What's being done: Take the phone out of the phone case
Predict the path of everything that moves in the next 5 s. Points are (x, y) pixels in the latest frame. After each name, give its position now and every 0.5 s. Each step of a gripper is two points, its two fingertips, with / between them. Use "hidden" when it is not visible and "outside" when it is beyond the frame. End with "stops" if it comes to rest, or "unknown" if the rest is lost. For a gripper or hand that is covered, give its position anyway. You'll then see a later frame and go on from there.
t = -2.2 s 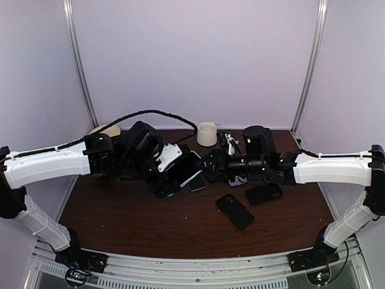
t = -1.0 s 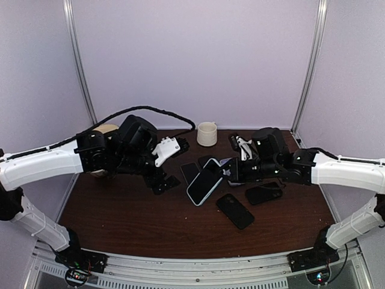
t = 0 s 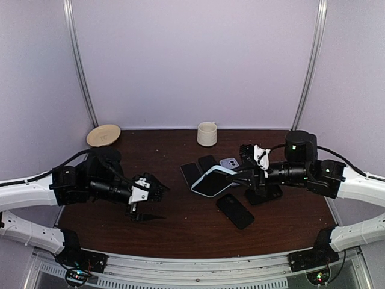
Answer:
pink phone with black screen: (214, 182) (203, 191) (194, 203) (189, 208) (185, 211) (183, 212) (182, 213) (179, 218) (175, 224) (171, 229) (169, 231)
light blue phone case: (214, 181) (203, 190) (194, 202) (189, 206) (185, 209) (183, 210) (182, 212) (178, 217) (174, 222) (170, 227) (169, 229)
robot's left gripper: (169, 190)/(165, 218) (166, 201)/(160, 226) (165, 208)/(159, 226) (166, 213)/(159, 230) (165, 218)/(161, 230) (165, 219)/(161, 230) (163, 223)/(160, 229) (160, 229)/(157, 236) (156, 236)/(152, 242) (153, 243)/(148, 249) (156, 240)/(145, 253)
robot's right gripper: (227, 177)/(228, 175) (218, 183)/(218, 182) (208, 192)/(207, 190) (204, 201)/(203, 199) (200, 201)/(200, 199) (199, 201)/(198, 199) (197, 203)/(197, 201) (195, 208)/(194, 206) (190, 212)/(188, 211) (187, 218)/(185, 216) (183, 218)/(181, 216)

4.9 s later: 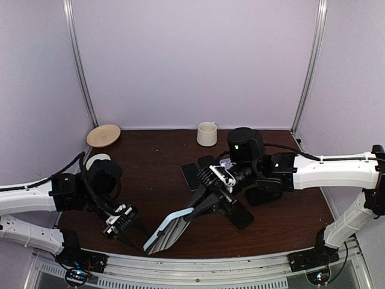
pink phone with black screen: (169, 232) (174, 220) (176, 202) (177, 189) (175, 188) (170, 193) (168, 194) (168, 197) (175, 188) (185, 169) (186, 169)
light blue phone case: (168, 230) (174, 219) (176, 201) (177, 187) (176, 187) (171, 191) (168, 193) (168, 196) (175, 186) (185, 167) (186, 167)
robot's left gripper: (154, 242)/(145, 252) (159, 216)/(149, 238) (160, 180)/(160, 199) (172, 171)/(172, 187) (173, 178)/(174, 183) (173, 187)/(174, 191) (173, 188)/(173, 192) (172, 191)/(172, 195) (162, 169)/(164, 194) (143, 147)/(148, 168) (147, 157)/(145, 178)
robot's right gripper: (184, 219)/(183, 217) (192, 209)/(191, 207) (192, 184)/(192, 182) (189, 185)/(189, 183) (188, 184)/(188, 182) (192, 196)/(194, 170) (184, 204)/(185, 187) (180, 195)/(180, 194) (189, 192)/(189, 190) (210, 162)/(211, 161) (210, 170)/(210, 169)

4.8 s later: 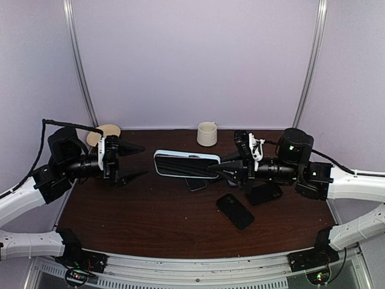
pink phone with black screen: (187, 166) (184, 173) (176, 173) (174, 175) (169, 183) (166, 194) (163, 205) (168, 200) (190, 175) (191, 180) (186, 186)
light blue phone case: (187, 164) (184, 172) (176, 172) (174, 174) (169, 181) (166, 192) (161, 202) (168, 197) (190, 173) (191, 178) (186, 184)
robot's left gripper: (145, 149)/(147, 171) (147, 168)/(142, 186) (148, 176)/(142, 189) (146, 182)/(143, 188) (141, 192)/(137, 199) (140, 206)/(136, 212) (137, 217)/(132, 222) (145, 203)/(136, 219) (143, 161)/(145, 178) (146, 179)/(144, 196) (146, 188)/(142, 203)
robot's right gripper: (209, 166)/(210, 165) (209, 171)/(208, 170) (202, 171)/(202, 170) (199, 172)/(199, 171) (194, 177)/(194, 176) (192, 186)/(191, 185) (187, 195)/(187, 194) (193, 192)/(193, 191) (216, 173)/(216, 172) (216, 178)/(216, 177) (212, 182)/(212, 180)

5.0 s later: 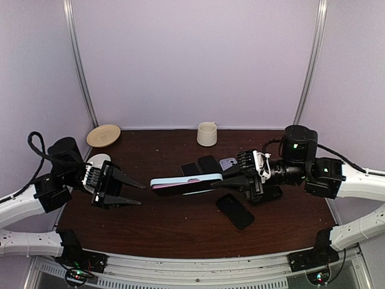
pink phone with black screen: (186, 186) (183, 184) (179, 186) (173, 182) (162, 173) (159, 171) (166, 180) (167, 194) (165, 200) (165, 204) (165, 204)
light blue phone case: (186, 184) (182, 182) (179, 183) (173, 179) (162, 169) (160, 167) (167, 174) (169, 190) (168, 196) (168, 200) (168, 200)
robot's left gripper: (146, 188)/(142, 203) (147, 189)/(143, 204) (146, 189)/(141, 205) (146, 183)/(143, 198) (139, 169)/(140, 177) (138, 169)/(138, 172) (146, 178)/(146, 181) (153, 194)/(152, 197) (154, 200)/(153, 202) stops
robot's right gripper: (211, 182)/(211, 181) (208, 180)/(208, 179) (203, 183)/(203, 182) (197, 180)/(197, 178) (186, 170)/(186, 169) (183, 168)/(183, 167) (187, 180)/(189, 156) (193, 191)/(200, 165) (176, 200)/(181, 177) (159, 198)/(164, 178) (153, 197)/(156, 183)

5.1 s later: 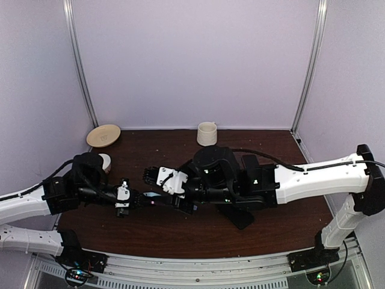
pink phone with black screen: (165, 204) (165, 204) (165, 204) (165, 205) (166, 204) (167, 202) (167, 200) (162, 191) (159, 182) (164, 202) (167, 215)
light blue phone case: (168, 200) (168, 200) (168, 200) (168, 202) (169, 201) (170, 200) (172, 197) (182, 190) (216, 197) (213, 217) (212, 217)
robot's left gripper: (155, 201)/(155, 204) (155, 202)/(154, 204) (155, 201)/(154, 204) (154, 203)/(154, 205) (154, 200)/(154, 203) (154, 198)/(154, 201) (154, 196)/(154, 198) (151, 188)/(151, 190) (147, 172)/(147, 174) (157, 193)/(157, 195) (163, 200)/(163, 204)
robot's right gripper: (153, 197)/(156, 183) (151, 198)/(153, 189) (152, 198)/(154, 192) (154, 199)/(155, 194) (153, 197)/(154, 195) (154, 196)/(155, 194) (156, 194)/(157, 192) (177, 183)/(178, 181) (218, 180)/(220, 179) (210, 201)/(212, 200) (206, 198)/(220, 192)

